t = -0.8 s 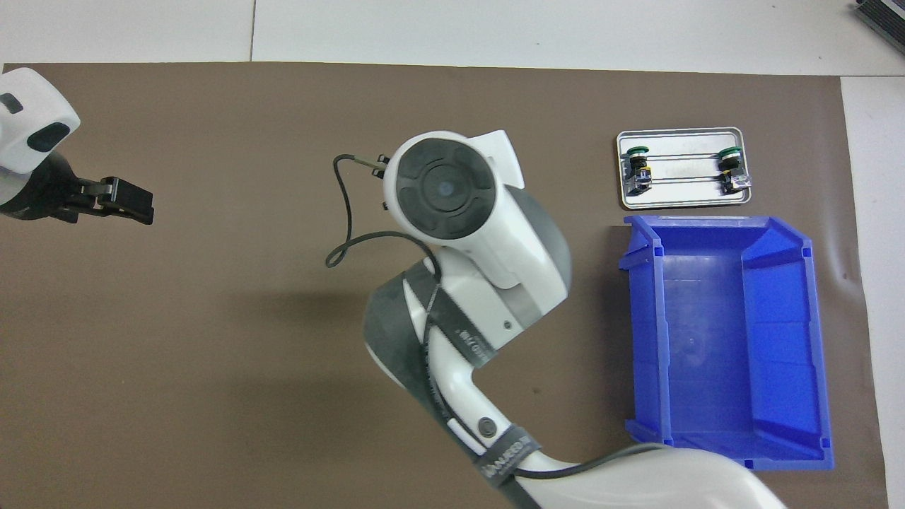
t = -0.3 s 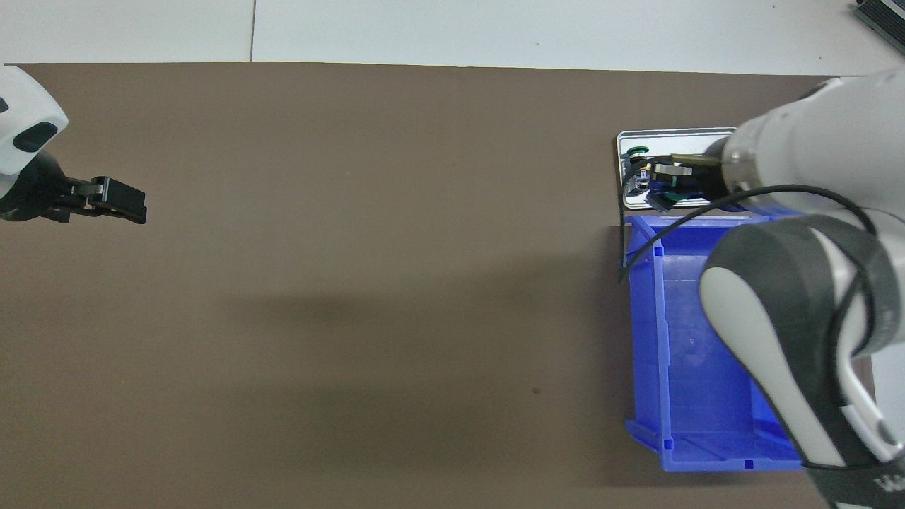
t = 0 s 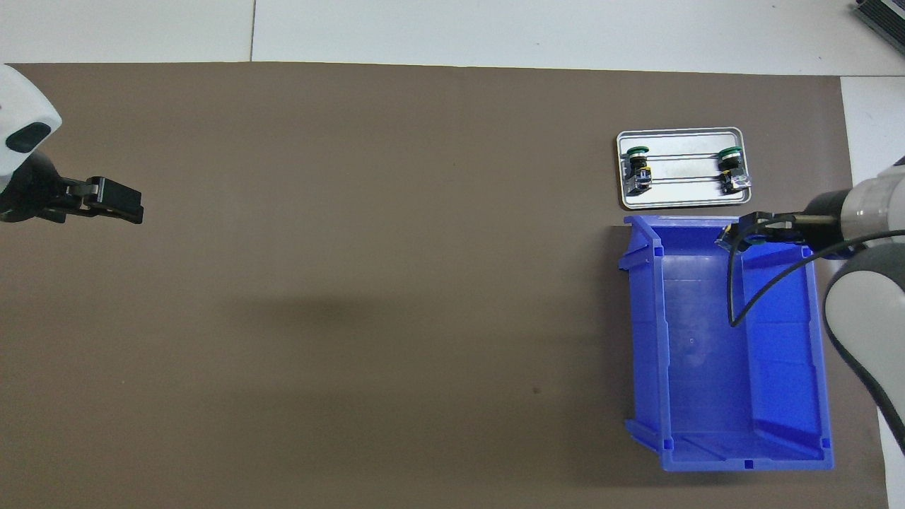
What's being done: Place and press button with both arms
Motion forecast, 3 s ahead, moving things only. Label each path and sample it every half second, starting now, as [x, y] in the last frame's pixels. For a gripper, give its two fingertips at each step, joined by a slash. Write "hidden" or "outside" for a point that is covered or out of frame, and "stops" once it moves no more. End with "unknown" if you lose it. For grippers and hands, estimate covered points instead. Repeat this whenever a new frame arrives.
green push button: [733, 238] [717, 280] [705, 292] stops
robot's right gripper: [761, 236]/[736, 234] [732, 282]/[711, 280] [721, 292]/[700, 291] [735, 286]/[691, 284] [788, 247]/[728, 240] [881, 248]/[801, 235] [900, 238]/[816, 225]

